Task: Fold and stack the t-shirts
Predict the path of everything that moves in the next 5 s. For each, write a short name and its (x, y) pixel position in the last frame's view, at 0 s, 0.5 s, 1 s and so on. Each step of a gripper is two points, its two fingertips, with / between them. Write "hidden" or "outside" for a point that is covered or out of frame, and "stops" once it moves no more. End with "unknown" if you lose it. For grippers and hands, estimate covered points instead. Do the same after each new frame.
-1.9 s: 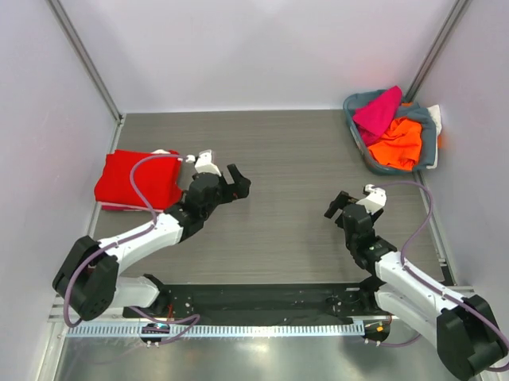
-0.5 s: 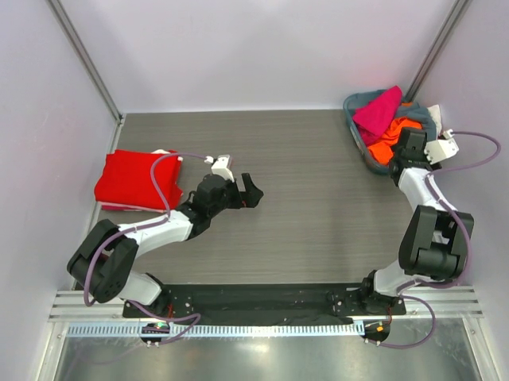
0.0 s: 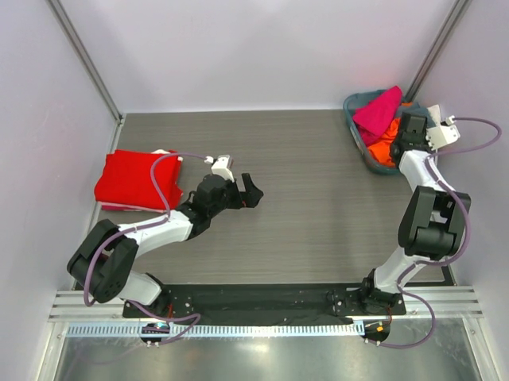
orange t-shirt: (397, 144) (385, 100) (327, 163) (303, 190) (303, 190) (303, 190) (303, 190) (295, 192) (255, 198) (236, 198) (227, 196)
robot's left gripper: (239, 192)/(262, 192) (238, 191)/(261, 191) (237, 191)/(260, 191) (239, 192)/(262, 192) (242, 192)/(265, 192) (241, 192)/(258, 191) (245, 187)/(256, 185) (253, 185)/(253, 185) (215, 158)/(215, 158) (204, 158)/(204, 158) (191, 151)/(191, 151)
robot's right gripper: (412, 147)/(412, 147) (403, 48)/(403, 49) (415, 1)/(429, 20) (338, 126)/(353, 142) (314, 191)/(325, 198) (314, 194)/(314, 194) (311, 193)/(311, 193) (315, 192)/(315, 193) (310, 195)/(323, 201) (286, 225)/(300, 228) (268, 207)/(273, 209)

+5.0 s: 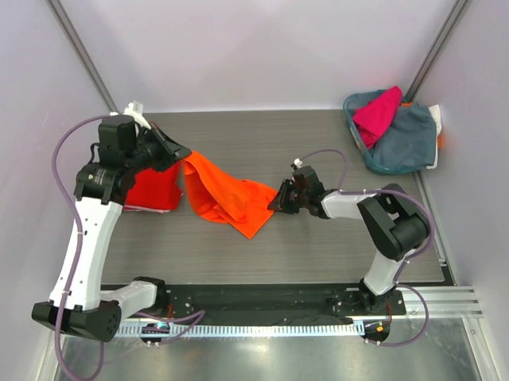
orange t-shirt: (227, 196) (232, 176) (246, 182) (250, 198) (252, 201) stops
robot's left gripper: (190, 150)/(190, 150) (149, 139)/(149, 139) (146, 155)/(146, 155) (159, 176)/(159, 176) (182, 187)/(199, 168) (196, 225)/(217, 210) (197, 234)/(217, 218) (219, 241)/(237, 232) (232, 240)/(246, 234) (235, 235)/(241, 234) (234, 235)/(234, 235)
robot's right gripper: (269, 207)/(271, 208) (296, 171)/(296, 171) (322, 171)/(323, 171) (327, 181)/(328, 182) (314, 199)/(325, 205) (296, 215)/(305, 220) (299, 213)/(300, 213) (299, 213)/(299, 213) (297, 213)/(298, 213) (294, 210)/(299, 214) (293, 216)/(298, 220)

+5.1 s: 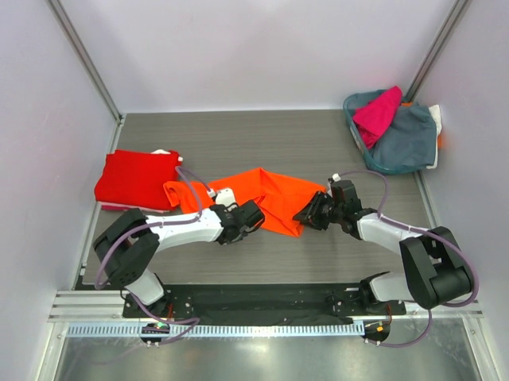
orange t-shirt: (253, 202) (255, 194) (262, 172) (266, 176) (269, 191) (269, 182) (259, 92) (266, 105) (262, 159) (262, 166) (263, 172)
robot's left gripper: (233, 235)/(233, 235) (226, 224)/(226, 224) (168, 162)/(168, 162) (138, 119)/(138, 119) (111, 142)/(111, 142) (168, 128)/(168, 128) (152, 46)/(152, 46) (177, 134)/(177, 134) (191, 201)/(191, 201) (190, 219)/(190, 219) (189, 229)/(189, 229)
robot's right gripper: (294, 218)/(298, 221) (298, 209)/(298, 209) (329, 141)/(329, 141) (367, 88)/(367, 88) (411, 133)/(411, 133) (377, 95)/(377, 95) (376, 10)/(376, 10) (350, 122)/(350, 122) (335, 198)/(335, 198) (343, 209)/(343, 209) (345, 217)/(345, 217)

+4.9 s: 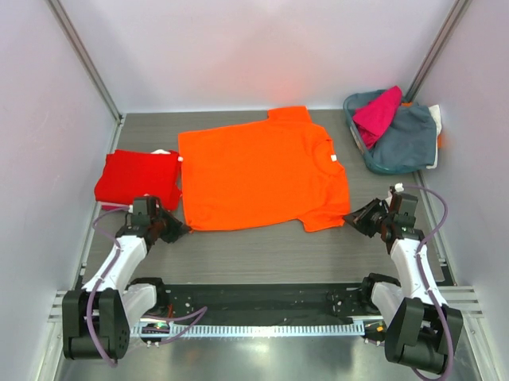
orange t-shirt: (263, 173) (262, 165) (262, 163) stops
robot's left gripper: (189, 228)/(189, 228) (187, 214)/(187, 214) (186, 202)/(186, 202) (185, 197)/(185, 197) (185, 194)/(185, 194) (185, 187)/(185, 187) (177, 187)/(187, 171) (171, 186)/(182, 165) (157, 196)/(170, 170) (160, 194)/(172, 166) (162, 179)/(172, 150)
robot's right gripper: (345, 217)/(345, 217) (348, 186)/(348, 186) (339, 164)/(339, 164) (334, 156)/(334, 156) (332, 151)/(332, 151) (329, 149)/(329, 149) (322, 139)/(333, 153) (322, 166)/(334, 179) (324, 178)/(336, 190) (329, 175)/(342, 187) (333, 175)/(345, 187)

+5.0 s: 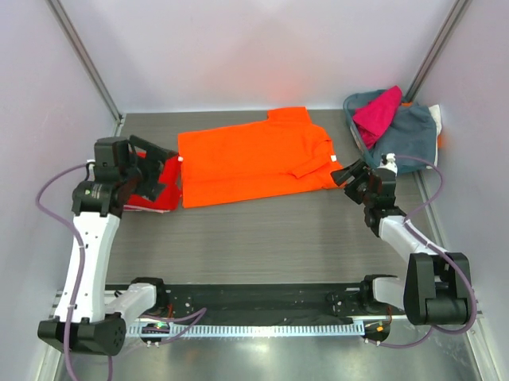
orange t-shirt: (261, 160) (261, 160) (261, 160) (261, 161) (265, 163) (273, 170) (278, 174) (278, 174) (278, 174) (273, 176) (272, 178)
robot's left gripper: (166, 183)/(175, 154) (170, 216)/(187, 193) (174, 218)/(187, 199) (174, 223)/(186, 203) (175, 223)/(187, 203) (179, 226)/(190, 207) (183, 220)/(192, 205) (188, 209)/(194, 198) (195, 201)/(195, 201) (189, 202)/(190, 202) (187, 205)/(187, 205)
robot's right gripper: (333, 173)/(345, 185) (332, 183)/(344, 193) (334, 193)/(342, 202) (336, 181)/(341, 188) (344, 193)/(344, 193) (355, 213)/(355, 213) (353, 217)/(353, 217) stops

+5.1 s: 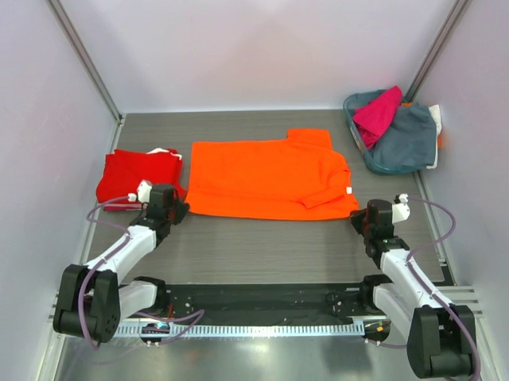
orange t-shirt: (272, 178) (269, 168) (266, 195) (266, 196) (266, 196) (266, 196) (269, 197) (277, 202) (282, 205) stops
robot's left gripper: (187, 206)/(187, 206) (181, 189)/(181, 189) (181, 231)/(181, 230) (171, 238)/(183, 224) (170, 203)/(186, 190) (183, 179)/(199, 167) (193, 177)/(209, 167) (193, 180)/(209, 170) (196, 185)/(213, 179) (182, 194)/(196, 189) (166, 193)/(178, 185)
robot's right gripper: (353, 213)/(353, 213) (357, 180)/(357, 180) (353, 228)/(355, 233) (354, 217)/(363, 229) (343, 190)/(354, 198) (327, 180)/(336, 185) (323, 186)/(331, 190) (335, 200)/(343, 205) (344, 204)/(354, 211) stops

